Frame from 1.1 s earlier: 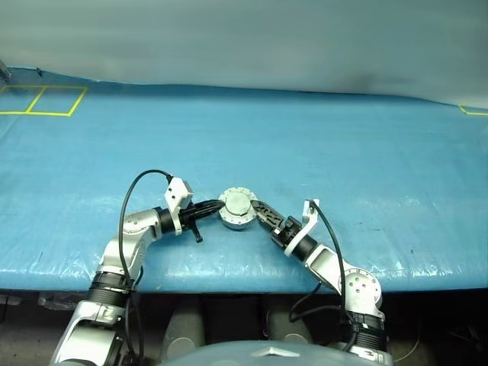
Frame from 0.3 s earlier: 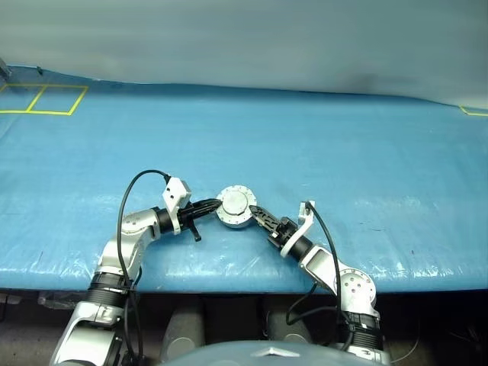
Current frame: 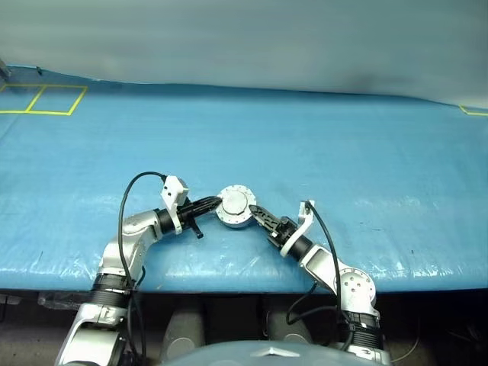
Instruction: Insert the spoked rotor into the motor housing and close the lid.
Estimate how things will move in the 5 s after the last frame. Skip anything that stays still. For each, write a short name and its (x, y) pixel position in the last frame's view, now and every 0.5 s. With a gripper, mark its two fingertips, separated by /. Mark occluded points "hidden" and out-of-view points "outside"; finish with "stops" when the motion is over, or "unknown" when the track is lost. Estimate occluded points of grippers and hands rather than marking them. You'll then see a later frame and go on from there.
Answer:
round silver motor housing: (236, 207) (247, 156) (244, 142) (221, 159) (202, 163) (183, 163) (162, 162) (149, 153) (146, 158) (145, 162) (139, 165)
left gripper: (221, 198)/(222, 201) (204, 172)/(213, 171) (214, 164)/(220, 172) (221, 151)/(222, 167) (207, 149)/(207, 166) (188, 150)/(188, 166) (165, 149)/(167, 163) (153, 141)/(155, 154) (149, 142)/(152, 157) (97, 143)/(104, 159) (177, 140)/(196, 162)
right gripper: (249, 205)/(250, 211) (264, 158)/(265, 167) (262, 143)/(263, 154) (240, 157)/(243, 167) (242, 169)/(239, 178) (249, 179)/(240, 188) (253, 195)/(239, 207) (247, 201)/(233, 215) (246, 195)/(232, 210) (251, 190)/(235, 203) (282, 172)/(265, 186)

